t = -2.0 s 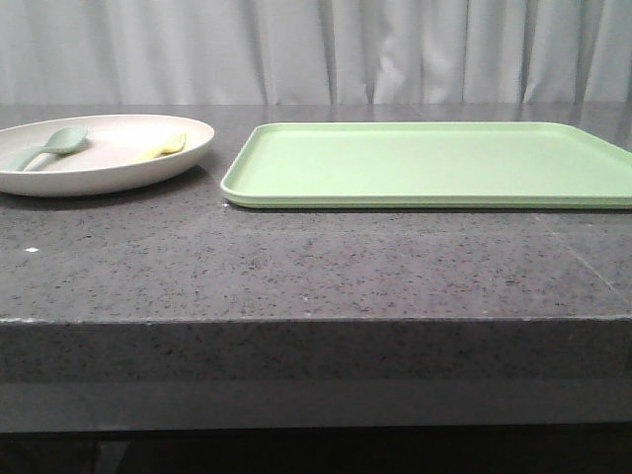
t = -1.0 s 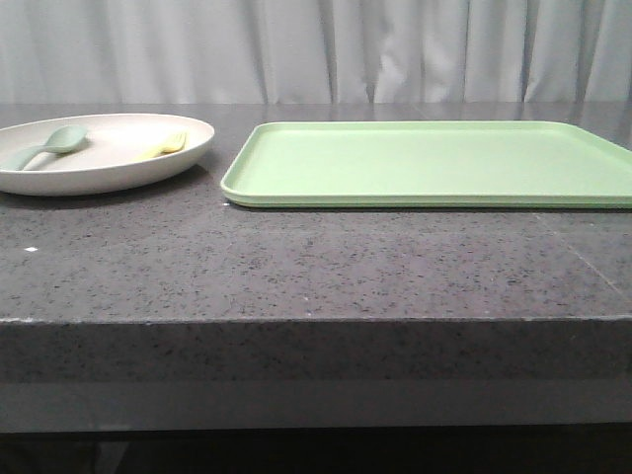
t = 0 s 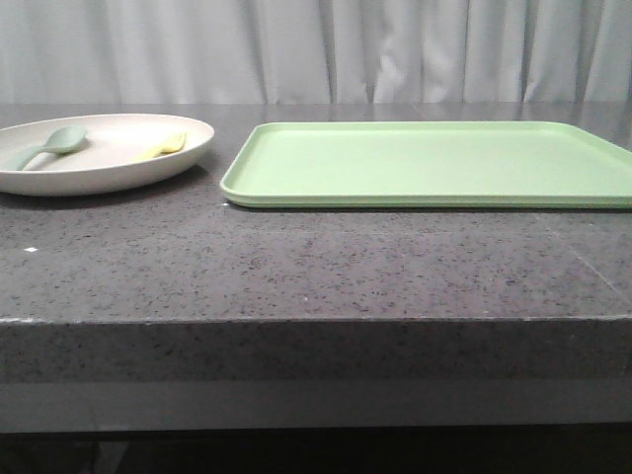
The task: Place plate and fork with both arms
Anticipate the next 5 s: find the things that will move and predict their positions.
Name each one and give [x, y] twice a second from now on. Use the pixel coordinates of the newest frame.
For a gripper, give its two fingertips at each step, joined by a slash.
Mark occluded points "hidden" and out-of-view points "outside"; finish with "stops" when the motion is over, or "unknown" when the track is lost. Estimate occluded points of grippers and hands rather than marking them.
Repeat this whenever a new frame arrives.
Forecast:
cream round plate: [90, 155] [90, 155] [90, 155] [90, 155] [90, 155] [90, 155] [90, 155] [90, 155] [90, 155] [101, 131] [138, 87]
yellow plastic fork: [162, 149] [162, 149] [162, 149] [162, 149] [162, 149] [162, 149] [162, 149] [162, 149] [162, 149] [172, 128] [216, 78]
pale green spoon: [47, 148] [47, 148] [47, 148] [47, 148] [47, 148] [47, 148] [47, 148] [47, 148] [48, 148] [59, 123] [94, 82]
robot's left gripper: outside outside outside outside outside outside outside outside/[8, 172] outside [2, 162]/[4, 161] [46, 115]/[48, 113]

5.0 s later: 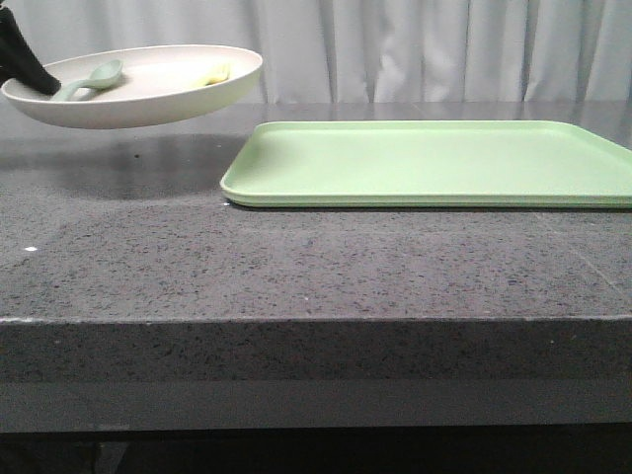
cream round plate: [132, 87] [289, 88] [430, 124] [463, 138] [462, 148] stops
yellow plastic fork: [210, 78] [354, 83] [478, 127] [507, 142] [504, 148] stops
pale green spoon: [89, 82] [236, 82] [369, 113] [400, 125] [395, 136] stops
robot's left gripper: [43, 115]/[45, 113] [193, 111]/[195, 109] [330, 133]/[333, 131] [362, 144]/[365, 143] [361, 153]/[368, 150] [341, 111]/[386, 96] outside outside outside outside outside
robot's right gripper: outside outside outside outside outside outside outside outside [601, 63]/outside [538, 102]/[588, 105] [517, 139]/[562, 142]

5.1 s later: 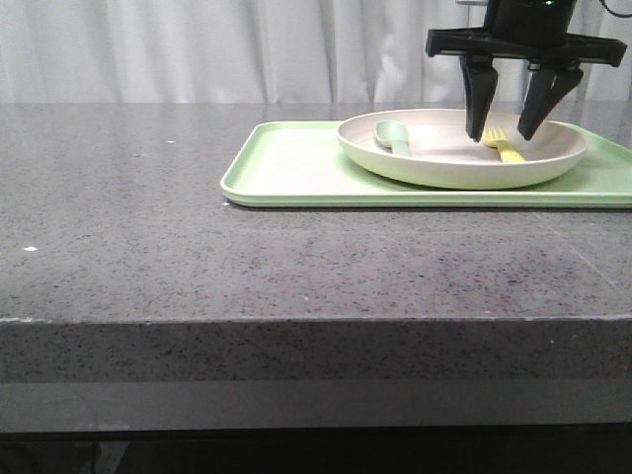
yellow plastic fork: [504, 148] [505, 148] [509, 134] [515, 111] [590, 30] [630, 113] [616, 164] stops
robot's right gripper: [514, 150]/[559, 153] [512, 170]/[557, 173] [516, 171]/[547, 173] [521, 167]/[537, 168] [612, 40]/[630, 41] outside outside outside outside outside outside

